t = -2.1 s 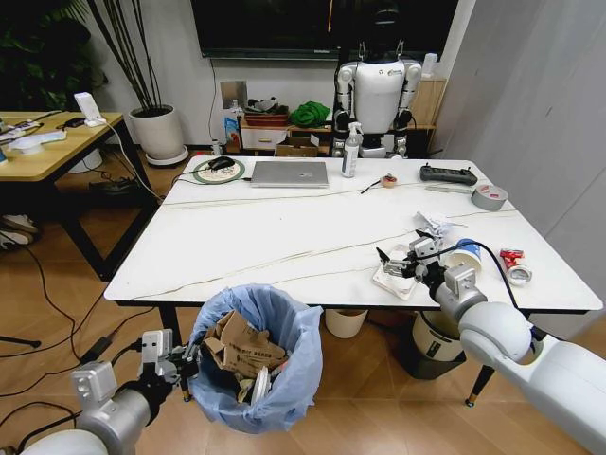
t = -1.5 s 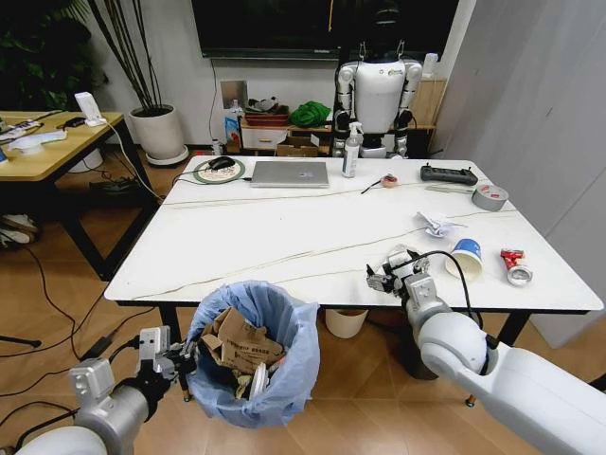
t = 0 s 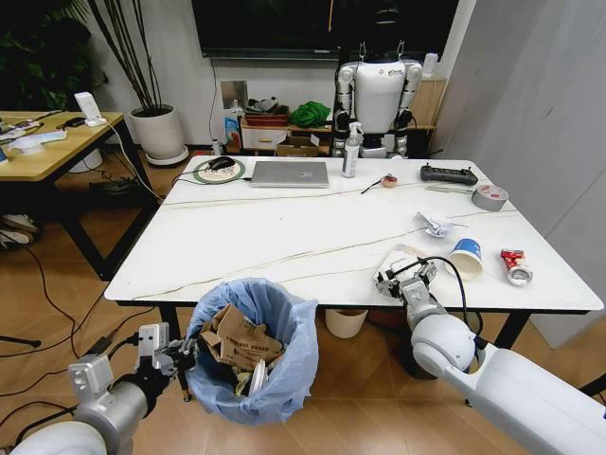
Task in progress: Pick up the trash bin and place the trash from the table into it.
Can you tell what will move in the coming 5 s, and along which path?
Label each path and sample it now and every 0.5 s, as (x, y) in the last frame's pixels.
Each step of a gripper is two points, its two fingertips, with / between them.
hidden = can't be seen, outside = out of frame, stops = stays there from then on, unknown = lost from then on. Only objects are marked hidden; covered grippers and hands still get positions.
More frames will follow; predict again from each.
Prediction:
flat plastic package: (400, 272) (403, 270) (405, 268) (409, 264) (406, 262) (378, 234) (308, 229) (243, 276) (229, 305) (238, 313) (249, 324)
robot's right gripper: (415, 260)/(382, 274) (423, 261)/(390, 275) (420, 265)/(392, 277) (410, 266)/(400, 270) (406, 271)/(406, 271) (393, 241)/(393, 241) (325, 229)/(325, 229) (283, 279)/(283, 279) (263, 308)/(263, 308) (273, 316)/(273, 316) (281, 318)/(278, 327)

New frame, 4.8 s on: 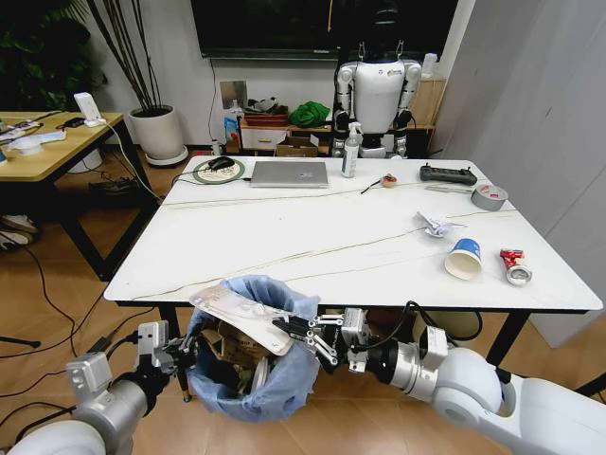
trash bin with blue liner: (253, 348) (252, 348) (251, 348) (251, 348) (251, 344) (252, 355) (254, 356) (255, 357) (256, 358) stops
flat plastic package: (243, 318) (258, 332) (256, 336) (255, 340) (253, 337) (256, 348) (256, 349) (257, 350) stops
crushed red soda can: (516, 267) (516, 267) (516, 267) (516, 267) (516, 267) (516, 267) (516, 267) (515, 267) (506, 267) (490, 267) (474, 267)
blue and white paper cup: (464, 260) (464, 260) (464, 260) (464, 260) (464, 260) (464, 260) (464, 260) (463, 260) (454, 260) (437, 260) (422, 259)
crumpled white paper: (437, 225) (437, 225) (437, 225) (437, 225) (437, 225) (437, 225) (437, 225) (436, 225) (429, 226) (415, 226) (401, 225)
robot's right gripper: (279, 323)/(278, 323) (285, 310)/(275, 334) (335, 233)/(307, 258) (412, 226)/(379, 233) (484, 239)/(449, 245) (512, 295)/(473, 299) (498, 307)/(464, 309) (500, 307)/(467, 309) (502, 306)/(469, 308) stops

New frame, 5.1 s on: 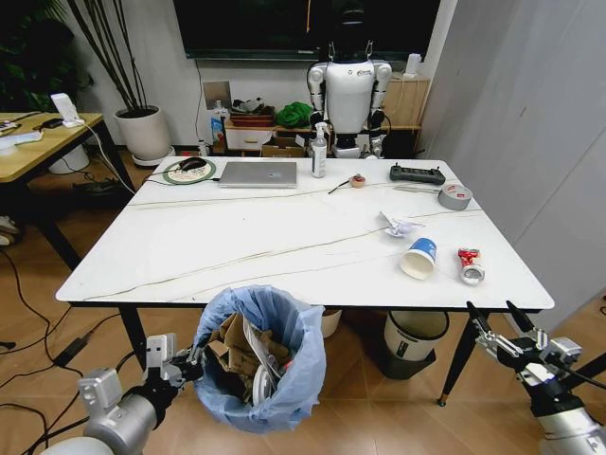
trash bin with blue liner: (259, 359) (261, 361) (261, 361) (259, 361) (255, 363) (250, 365) (248, 365) stops
flat plastic package: (260, 353) (262, 355) (262, 355) (260, 355) (256, 357) (251, 359) (249, 358) stops
crushed red soda can: (471, 266) (457, 266) (445, 266) (432, 266) (431, 266) (432, 266) (432, 266) (432, 266) (434, 265) (438, 255) (392, 268)
blue and white paper cup: (419, 259) (405, 259) (393, 259) (380, 259) stops
crumpled white paper: (399, 225) (386, 225) (376, 225) (365, 225) stops
robot's left gripper: (211, 336)/(211, 336) (213, 339)/(213, 339) (213, 339)/(213, 339) (211, 340)/(212, 340) (205, 346)/(205, 346) (199, 348)/(199, 348) stops
robot's right gripper: (506, 304)/(473, 307) (507, 304)/(474, 306) (504, 303)/(472, 305) (499, 299)/(468, 302) (465, 269)/(435, 271) (453, 265)/(421, 265) (453, 266)/(420, 266) (446, 270)/(413, 270) (443, 270)/(422, 270) (441, 268)/(426, 267) (414, 223)/(402, 228)

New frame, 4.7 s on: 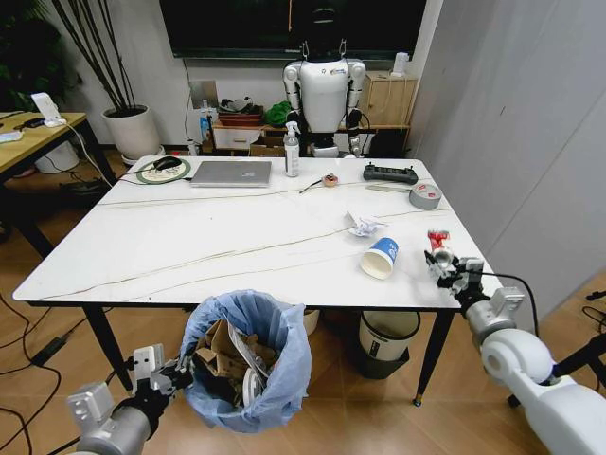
trash bin with blue liner: (246, 361) (249, 359) (259, 365) (272, 376) (271, 377) (273, 375) (272, 376) (265, 375) (261, 371) stops
flat plastic package: (247, 355) (250, 353) (259, 359) (268, 369) (267, 371) (267, 371) (259, 369) (251, 368) (248, 365) stops
crushed red soda can: (440, 248) (360, 280) (311, 307) (300, 319) (287, 325) (285, 341) (292, 372) (284, 370) (281, 367) stops
blue and white paper cup: (380, 259) (380, 259) (380, 259) (380, 259) (380, 259) (380, 259) (380, 259) (380, 259) (380, 259) (380, 258) (362, 261)
robot's left gripper: (198, 345)/(198, 345) (199, 345)/(199, 345) (206, 345)/(206, 345) (226, 355)/(226, 355) (223, 353)/(223, 353) (226, 353)/(227, 353) (226, 354)/(226, 354) (215, 353)/(215, 353) (213, 350)/(214, 350) stops
robot's right gripper: (444, 251)/(429, 251) (376, 235)/(365, 246) (324, 324)/(321, 349) (307, 322)/(303, 348) (301, 328)/(296, 352) (300, 336)/(296, 367) (318, 289)/(304, 335) (378, 237)/(348, 252) (400, 248)/(370, 260) (399, 253)/(384, 258) (392, 257)/(392, 257)

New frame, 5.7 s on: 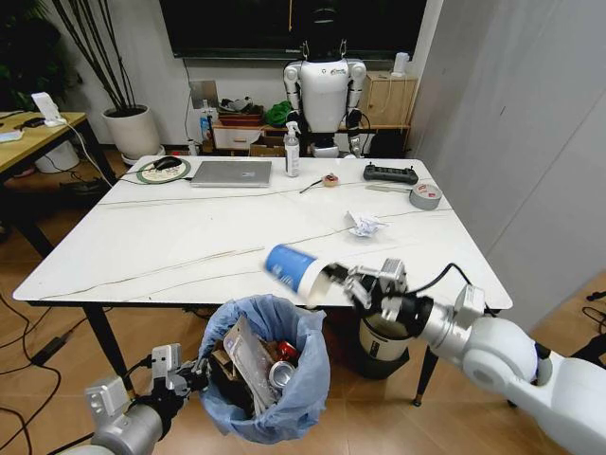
trash bin with blue liner: (264, 369) (272, 372) (276, 374) (266, 372) (261, 369) stops
flat plastic package: (250, 363) (257, 368) (262, 371) (253, 369) (248, 366) stops
crushed red soda can: (284, 365) (291, 369) (295, 372) (286, 369) (280, 366) stops
blue and white paper cup: (297, 273) (290, 309) (283, 338) (270, 334) (263, 330) stops
robot's left gripper: (216, 348)/(216, 348) (229, 353)/(229, 353) (229, 350)/(229, 350) (219, 351)/(219, 351) (210, 350)/(210, 350) (212, 348)/(212, 348) stops
robot's right gripper: (323, 264)/(323, 265) (299, 318)/(299, 318) (304, 311)/(298, 324) (336, 256)/(313, 281) (392, 222)/(362, 231) (389, 222)/(362, 234) (383, 220)/(356, 232) (374, 220)/(349, 234) (379, 223)/(354, 236) (372, 228)/(361, 233) (367, 231)/(367, 231)

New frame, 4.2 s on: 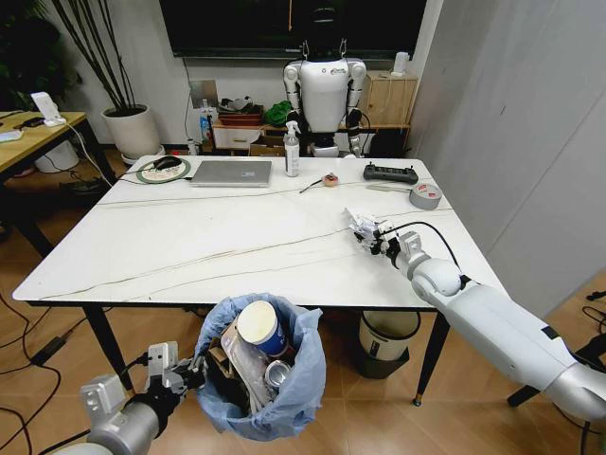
trash bin with blue liner: (259, 367) (260, 366) (260, 366) (261, 366) (262, 366) (262, 366) (259, 364) (262, 364) (269, 370) stops
crushed red soda can: (279, 363) (279, 363) (279, 362) (280, 362) (281, 362) (281, 362) (278, 360) (282, 361) (289, 366) stops
crumpled white paper: (363, 225) (364, 218) (365, 212) (364, 207) (362, 202) (334, 211) (296, 270) (283, 289) (271, 313) (273, 319) (272, 324)
robot's left gripper: (213, 346)/(213, 346) (213, 346)/(213, 346) (212, 345)/(213, 345) (214, 345)/(214, 345) (214, 345)/(214, 345) (215, 346)/(216, 346) (212, 345)/(212, 344) (215, 345)/(215, 345) (222, 348)/(223, 348) stops
robot's right gripper: (376, 225)/(357, 234) (369, 229)/(365, 232) (366, 228)/(366, 228) (361, 220)/(361, 220) (362, 217)/(362, 217) (333, 230)/(333, 230) (303, 288)/(302, 289) (292, 317)/(292, 317) (283, 340)/(282, 340) (285, 346)/(285, 346) (286, 346)/(284, 359)

